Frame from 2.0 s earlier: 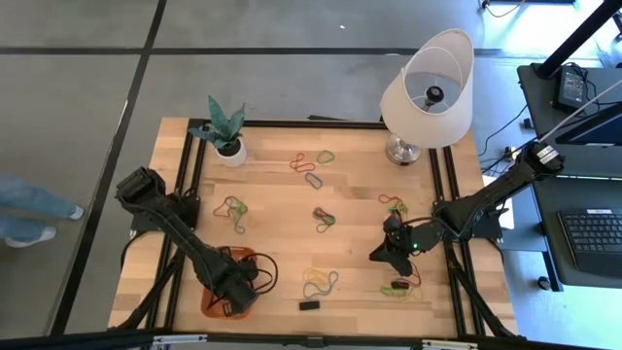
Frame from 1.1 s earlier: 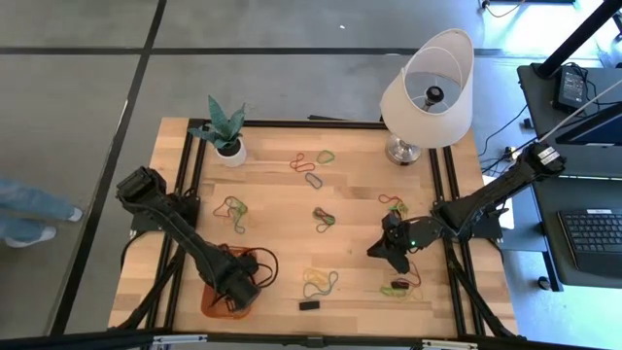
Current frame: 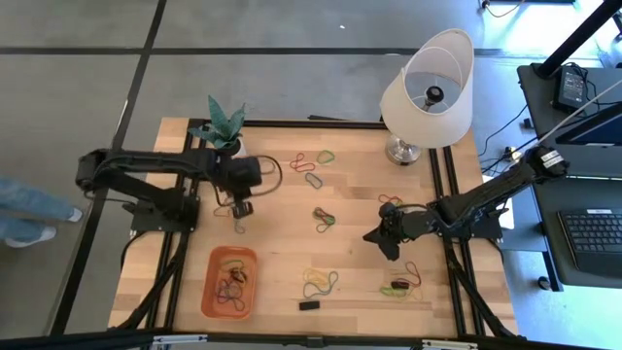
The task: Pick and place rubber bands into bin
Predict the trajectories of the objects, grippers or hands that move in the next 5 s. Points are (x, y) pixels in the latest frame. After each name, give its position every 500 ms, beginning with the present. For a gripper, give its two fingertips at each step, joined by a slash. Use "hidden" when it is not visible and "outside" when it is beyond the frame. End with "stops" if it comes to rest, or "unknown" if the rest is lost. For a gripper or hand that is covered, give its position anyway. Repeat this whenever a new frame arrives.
robot's left gripper: (251, 196)/(251, 196) (240, 187)/(240, 187) (229, 181)/(233, 185) (218, 190)/(223, 195) (217, 201)/(222, 205) (219, 208)/(222, 213) (225, 211)/(227, 217) (219, 217)/(221, 222) (216, 209)/(216, 209) (219, 189)/(219, 189) (224, 182)/(224, 182)
robot's right gripper: (364, 239)/(364, 239) (371, 237)/(371, 237) (368, 228)/(368, 227) (367, 223)/(367, 223) (367, 221)/(367, 221) (367, 221)/(367, 220) (367, 221)/(367, 220) (367, 221)/(367, 220) (367, 222)/(367, 221) stops

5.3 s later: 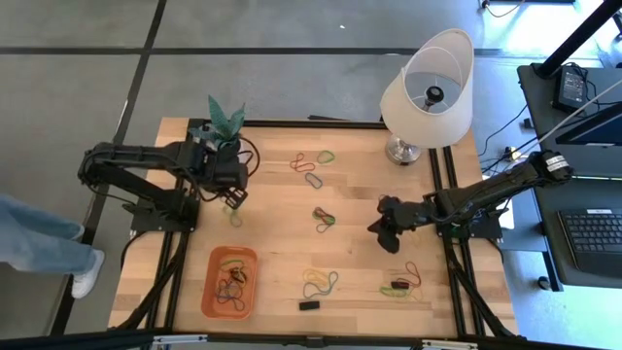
robot's left gripper: (227, 186)/(227, 186) (239, 231)/(239, 231) (232, 266)/(232, 267) (233, 269)/(233, 269) (230, 264)/(233, 267) (227, 261)/(232, 267) (254, 219)/(254, 219) (274, 200)/(274, 200) (269, 175)/(269, 175) stops
robot's right gripper: (368, 231)/(368, 231) (369, 232)/(369, 231) (369, 232)/(369, 231) (369, 232)/(369, 231) (369, 232)/(369, 231) (368, 232)/(368, 231) (362, 221)/(362, 220) (366, 201)/(366, 201) (389, 207)/(390, 206) (395, 206)/(402, 205) (397, 207)/(403, 206)

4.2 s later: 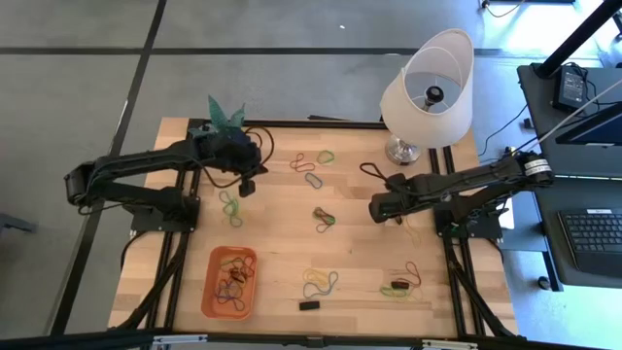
yellow rubber band: (411, 230) (411, 230) (411, 230) (411, 230) (409, 227) hidden hidden (330, 190) (326, 191) stops
robot's left gripper: (268, 171)/(268, 171) (268, 170)/(268, 170) (268, 170)/(268, 171) (268, 170)/(268, 171) (268, 170)/(268, 171) (273, 168)/(273, 169) (287, 142)/(290, 150) (315, 168)/(316, 176) (334, 178)/(334, 187) stops
robot's right gripper: (393, 207)/(396, 206) (395, 205)/(403, 203) (399, 210)/(404, 209) (396, 212)/(397, 212) (401, 208)/(401, 208) (403, 200)/(403, 200) (363, 190)/(363, 190) (331, 185)/(331, 185) (329, 188)/(329, 188) (330, 185)/(330, 185) (327, 182)/(327, 182)

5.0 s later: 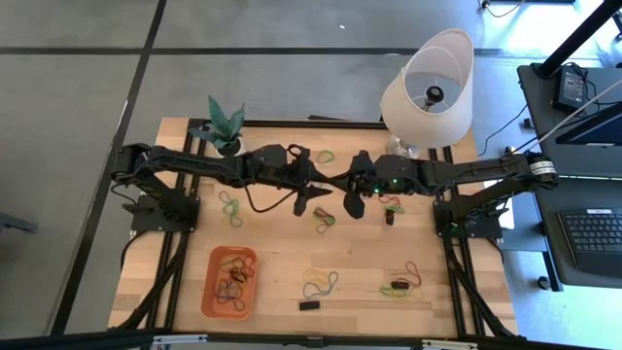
yellow rubber band: (326, 187) (318, 202) (311, 217) (319, 226) hidden (292, 224) (253, 252) hidden hidden (234, 271) (234, 271)
robot's left gripper: (333, 183)/(333, 192) (323, 185)/(323, 193) (305, 204)/(304, 212) (304, 221)/(303, 228) (306, 228)/(305, 234) (298, 223)/(298, 223) (247, 243)/(247, 243) (234, 263)/(234, 263) (235, 267)/(235, 270) (239, 259)/(240, 267) (267, 216)/(268, 217)
robot's right gripper: (327, 182)/(327, 182) (336, 188)/(336, 188) (364, 210)/(364, 210) (374, 232)/(374, 232) stops

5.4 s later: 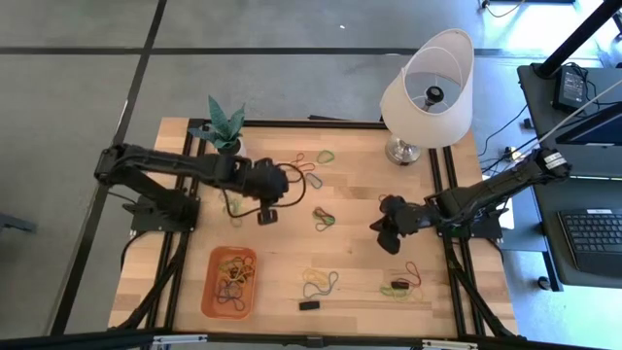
robot's left gripper: (283, 196)/(283, 196) (291, 175)/(291, 175) (301, 154)/(301, 154) (296, 151)/(299, 159) (293, 161)/(296, 167) (296, 163)/(296, 163) (303, 154)/(304, 155) (299, 167)/(303, 173) (296, 173)/(298, 174) (291, 168)/(291, 168) (275, 179)/(275, 179)
robot's right gripper: (371, 228)/(371, 228) (365, 212)/(365, 211) (365, 208)/(365, 208) (362, 210)/(362, 210) (362, 210)/(362, 210) (363, 210)/(363, 210) (363, 217)/(364, 217) stops

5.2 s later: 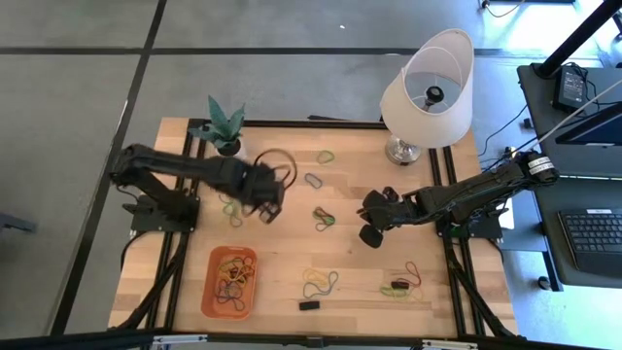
robot's left gripper: (260, 197)/(260, 197) (227, 261)/(227, 261) (223, 290)/(223, 290) (223, 289)/(225, 291) (219, 287)/(225, 293) (233, 276)/(236, 282) (261, 245)/(261, 245) (255, 217)/(255, 217) (245, 196)/(245, 196) (242, 188)/(242, 188) (244, 188)/(244, 188)
robot's right gripper: (361, 218)/(361, 217) (359, 218)/(360, 217) (356, 218)/(357, 217) (355, 218)/(355, 217) (355, 218)/(355, 217) (354, 218)/(354, 217) (340, 216)/(340, 215) (313, 200)/(313, 200) (302, 189)/(302, 189) (307, 182)/(310, 179) (310, 190)/(313, 188)

